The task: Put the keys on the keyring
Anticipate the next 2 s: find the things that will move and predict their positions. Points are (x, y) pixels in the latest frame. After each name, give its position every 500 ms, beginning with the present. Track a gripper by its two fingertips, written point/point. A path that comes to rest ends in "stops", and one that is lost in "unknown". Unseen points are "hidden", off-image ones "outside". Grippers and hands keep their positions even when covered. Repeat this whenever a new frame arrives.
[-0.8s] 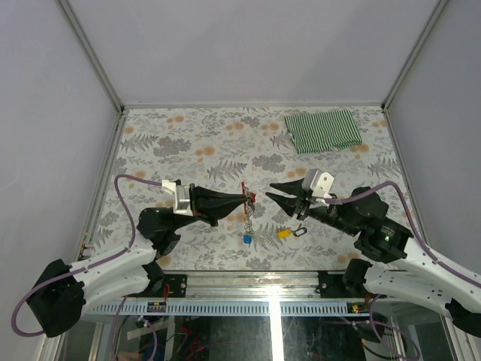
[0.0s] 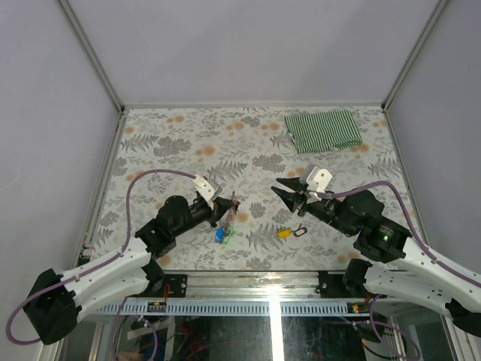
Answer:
robot's left gripper: (234, 202)/(234, 203) (253, 198)/(254, 200) (230, 170)/(249, 183) (195, 170)/(219, 172) (161, 176)/(186, 175)
robot's right gripper: (272, 186)/(276, 179) (270, 189)/(275, 182) (267, 202)/(289, 181) (273, 199)/(297, 187) (324, 190)/(349, 183)

